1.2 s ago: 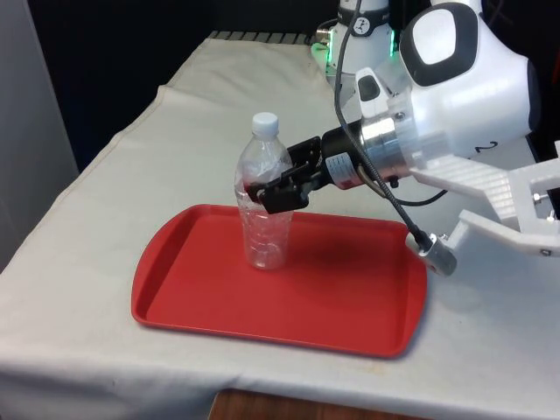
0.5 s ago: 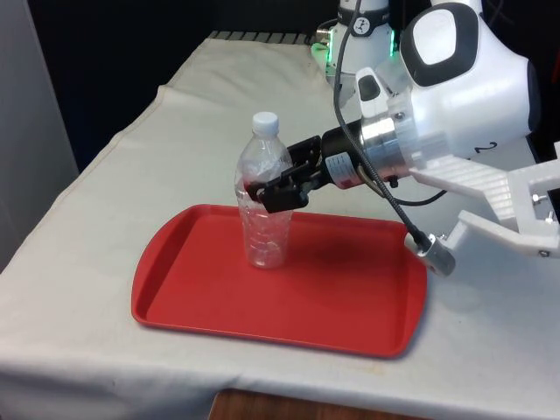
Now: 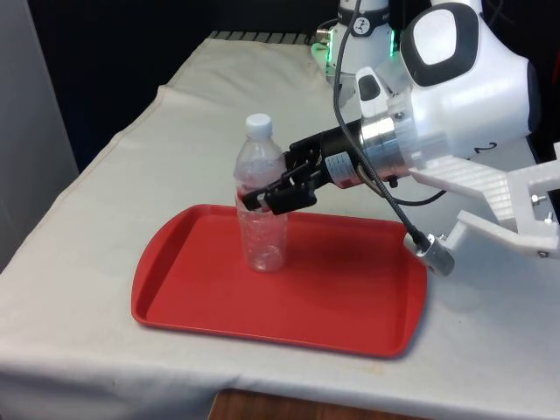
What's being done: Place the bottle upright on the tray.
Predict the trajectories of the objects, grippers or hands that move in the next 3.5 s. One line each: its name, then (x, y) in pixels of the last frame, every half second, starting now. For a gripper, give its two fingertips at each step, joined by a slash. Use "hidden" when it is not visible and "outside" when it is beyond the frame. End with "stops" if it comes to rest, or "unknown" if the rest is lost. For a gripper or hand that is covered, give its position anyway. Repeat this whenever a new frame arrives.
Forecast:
black robot gripper: (248, 202)/(269, 167) (251, 202)/(272, 164) (262, 189)/(282, 153) (269, 170)/(289, 137) (270, 152)/(291, 122) (271, 125)/(293, 98) (271, 95)/(294, 72) (271, 76)/(294, 55)

